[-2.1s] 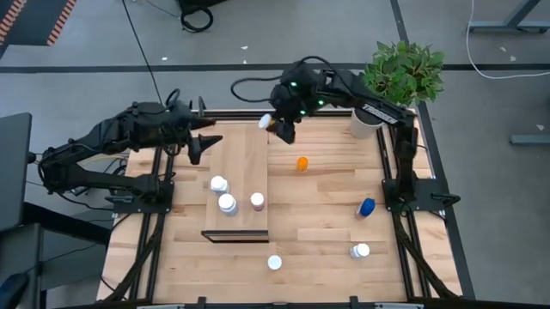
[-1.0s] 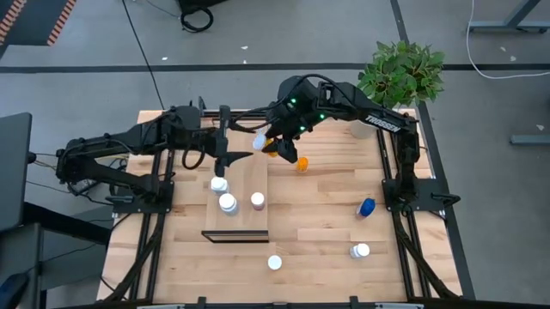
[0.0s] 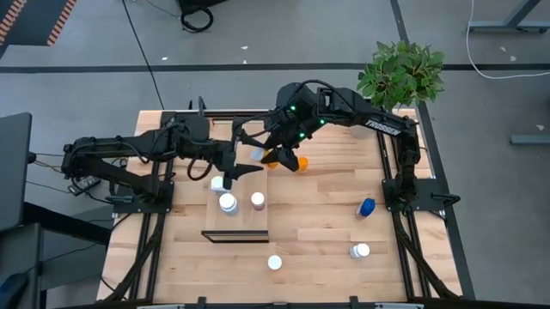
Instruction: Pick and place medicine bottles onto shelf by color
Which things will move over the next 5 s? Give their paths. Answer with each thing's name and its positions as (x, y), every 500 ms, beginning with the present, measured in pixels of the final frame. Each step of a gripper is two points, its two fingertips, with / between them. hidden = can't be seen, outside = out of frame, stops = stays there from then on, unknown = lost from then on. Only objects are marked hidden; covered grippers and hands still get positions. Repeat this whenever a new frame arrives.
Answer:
orange bottle with white cap: (266, 158) (266, 162) (266, 162) (266, 162) (263, 161) (247, 156) (232, 151) (220, 153) stops
robot's left gripper: (267, 147)/(263, 168) (266, 148)/(262, 169) (265, 151)/(261, 169) (265, 152)/(261, 169) (264, 152)/(261, 168) (253, 148)/(251, 162) (232, 141)/(233, 155) (218, 146)/(219, 158) (218, 149)/(219, 162) stops
robot's right gripper: (262, 163)/(261, 152) (262, 168)/(261, 157) (262, 168)/(261, 157) (261, 166)/(260, 155) (261, 165)/(261, 153) (270, 160)/(271, 148) (270, 158)/(272, 146) (268, 155)/(269, 143) (265, 151)/(266, 138) stops

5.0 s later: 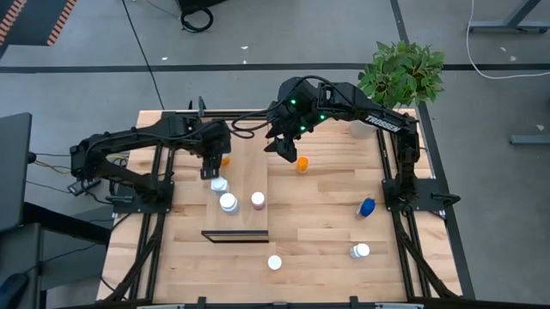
robot's left gripper: (218, 150)/(220, 163) (216, 145)/(218, 158) (216, 147)/(218, 162) (212, 133)/(216, 150) (224, 140)/(226, 159) (230, 165)/(228, 184) (225, 168)/(223, 187) (214, 170)/(211, 189) (216, 173)/(213, 191) (220, 174)/(216, 193) (222, 175)/(219, 194)
robot's right gripper: (265, 151)/(266, 139) (265, 151)/(266, 139) (265, 151)/(266, 139) (265, 151)/(266, 139) (277, 160)/(281, 150) (288, 184)/(298, 175) (296, 212)/(306, 200) (298, 216)/(308, 203) (297, 212)/(307, 200) stops

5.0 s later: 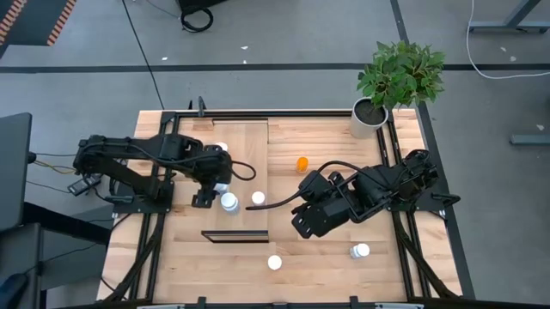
robot's left gripper: (222, 175)/(219, 194) (221, 177)/(218, 195) (222, 170)/(221, 187) (222, 172)/(221, 184) (222, 172)/(221, 185) (221, 165)/(219, 183) (223, 185)/(216, 205) (233, 189)/(228, 209) (234, 195)/(229, 214) (232, 193)/(228, 211) (231, 195)/(228, 209)

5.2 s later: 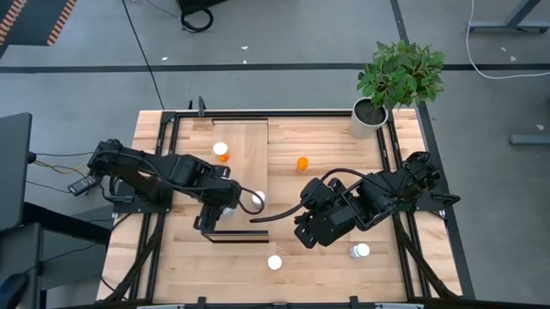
robot's left gripper: (224, 199)/(220, 213) (217, 208)/(212, 224) (220, 201)/(216, 216) (218, 202)/(214, 216) (219, 200)/(214, 218) (219, 198)/(214, 219) (228, 173)/(228, 195) (227, 127)/(230, 146) (233, 111)/(235, 125) (227, 109)/(229, 123) (229, 109)/(231, 121)
robot's right gripper: (296, 219)/(305, 206) (296, 219)/(305, 206) (296, 218)/(305, 205) (296, 218)/(305, 205) (296, 217)/(305, 204) (295, 215)/(304, 201) (292, 204)/(301, 190) (289, 179)/(300, 169) (290, 149)/(301, 142) (293, 163)/(302, 155) (339, 186)/(346, 176)

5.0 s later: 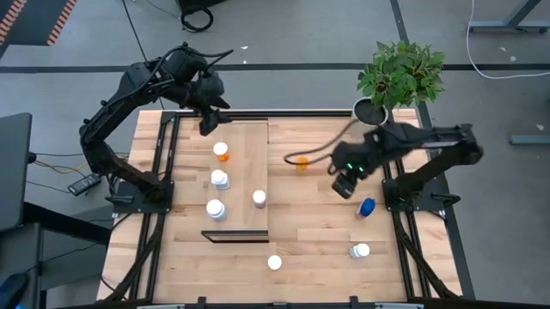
clear plastic bottle: (363, 210) (363, 210) (363, 210) (363, 210) (361, 210) (356, 209) (321, 187) (284, 158) (265, 145) stops
blue bottle cap: (368, 207) (368, 207) (368, 207) hidden hidden (359, 208) (325, 184) (289, 153) (272, 139) stops
robot's left gripper: (229, 109)/(231, 121) (229, 109)/(233, 119) (232, 115)/(235, 124) (235, 120)/(237, 130) (235, 125)/(236, 135) (235, 126)/(236, 135) (236, 124)/(237, 134) (234, 128)/(234, 138) (249, 118)/(247, 136) (264, 137)/(261, 154) (263, 141)/(262, 151)
robot's right gripper: (339, 186)/(346, 176) (362, 204)/(374, 201) (360, 209)/(378, 209) (357, 210)/(374, 214) (358, 207)/(372, 211) (352, 208)/(363, 211) (325, 187)/(334, 184) (282, 163)/(288, 153) (272, 149)/(276, 139) (266, 151)/(270, 140) (266, 152)/(270, 141)

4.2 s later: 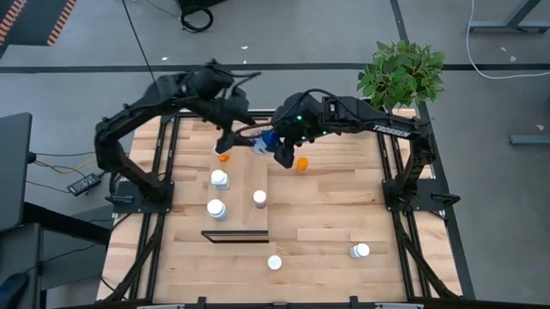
clear plastic bottle: (262, 144) (262, 145) (262, 145) (259, 144) (251, 135) (250, 131) (254, 137) (259, 143) (261, 144) stops
robot's left gripper: (256, 128)/(253, 146) (265, 138)/(262, 154) (263, 141)/(262, 149) (259, 136)/(259, 143) (251, 130)/(251, 138) (248, 126)/(248, 134) (253, 136)/(252, 144) (260, 139)/(259, 147) (264, 136)/(263, 144) (271, 130)/(270, 138) (269, 133)/(269, 140)

